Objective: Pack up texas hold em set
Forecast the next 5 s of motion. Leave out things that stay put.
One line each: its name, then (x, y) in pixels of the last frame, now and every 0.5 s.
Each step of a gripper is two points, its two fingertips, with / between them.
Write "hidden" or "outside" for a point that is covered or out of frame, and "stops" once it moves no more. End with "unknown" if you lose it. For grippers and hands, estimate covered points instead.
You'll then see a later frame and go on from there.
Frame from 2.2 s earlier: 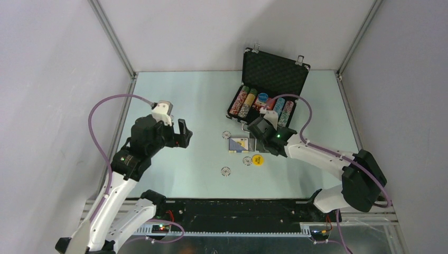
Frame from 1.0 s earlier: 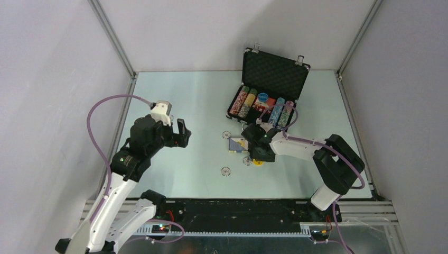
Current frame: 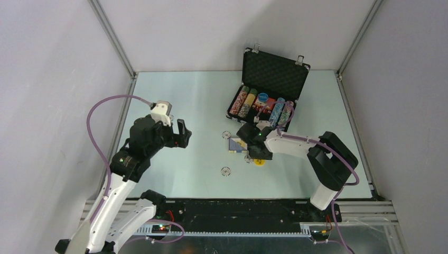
robot's right gripper: (255, 156)/(266, 157) (257, 159)/(269, 160) (258, 160)/(270, 162) (252, 150)/(270, 153) (227, 140)/(245, 140) (231, 143)/(250, 142) (236, 133)/(248, 118) (245, 143)/(242, 125) (243, 152)/(237, 135) (241, 148)/(238, 137) (241, 134)/(240, 121)

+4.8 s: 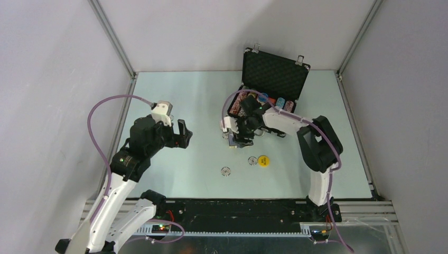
blue card deck: (238, 140) hidden (261, 114) (260, 115) stops
robot's right gripper: (240, 145)/(238, 134) (255, 109)/(260, 98) (259, 116)/(264, 105) (257, 121)/(261, 110) (257, 122)/(260, 109) (257, 121)/(262, 106) (253, 103)/(267, 94) (259, 102)/(274, 104) (257, 106)/(263, 108) (257, 106)/(262, 108) (248, 104)/(262, 107)

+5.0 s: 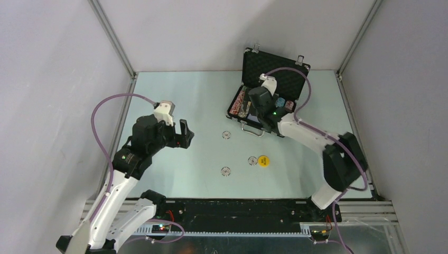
yellow big blind button: (264, 161) (264, 161) (264, 161) (264, 161) (264, 161) (265, 162) (266, 162) (266, 162) (268, 161) (268, 154) (267, 129)
robot's right gripper: (245, 104)/(263, 107) (255, 143)/(275, 146) (265, 151)/(282, 156) (260, 153)/(277, 157) (259, 160)/(274, 161) (261, 162)/(272, 163) (261, 160)/(272, 162) (262, 160)/(272, 161) (264, 160)/(274, 161) (264, 152)/(275, 153) (263, 127)/(273, 128)

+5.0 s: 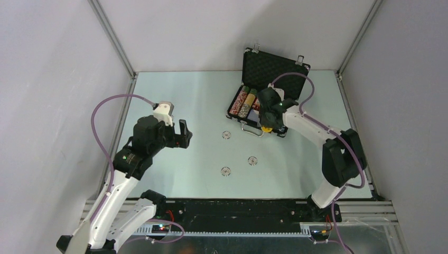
yellow big blind button: (267, 127) (262, 108) (263, 104) (267, 105) (265, 107) hidden (265, 107) stops
robot's right gripper: (263, 125)/(273, 126) (258, 105)/(267, 106) (260, 102)/(269, 103) (263, 103)/(272, 105) (261, 107)/(275, 109) (248, 130)/(264, 128) (248, 158)/(264, 157) (246, 162)/(259, 161) (248, 161)/(258, 160) (250, 160)/(257, 160) (251, 157)/(258, 157)

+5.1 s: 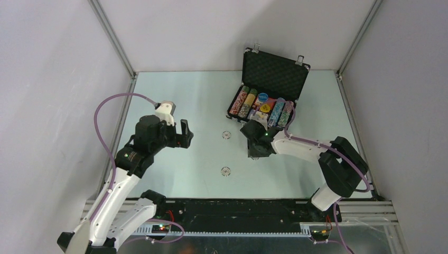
white poker chip: (255, 156) (255, 154) (242, 157) (227, 164) (226, 168) stops
robot's left gripper: (172, 130)/(192, 134) (173, 131)/(192, 134) (172, 131)/(192, 134) (169, 130)/(190, 133) (168, 130)/(189, 132) (168, 130)/(189, 132) (166, 129)/(187, 131) (158, 127)/(180, 128) stops
robot's right gripper: (252, 155)/(259, 155) (252, 153)/(260, 153) (238, 156)/(245, 155) (223, 165)/(231, 163) (223, 169)/(230, 167) (222, 172)/(231, 169) (221, 168)/(233, 164) (215, 135)/(229, 134) (221, 136)/(235, 135) (221, 135)/(233, 133) (223, 134)/(231, 133)

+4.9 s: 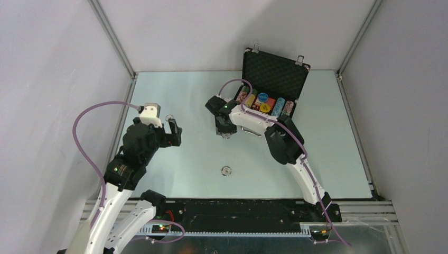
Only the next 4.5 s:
white poker chip: (226, 135) (227, 136) (229, 141) (230, 162) (226, 170) stops
robot's right gripper: (223, 134)/(231, 133) (225, 135)/(232, 134) (226, 139)/(234, 138) (226, 162)/(233, 160) (222, 168)/(229, 166) (221, 169)/(229, 166) (219, 169)/(231, 166) (218, 171)/(232, 166) (220, 172)/(232, 168) (222, 172)/(230, 169)

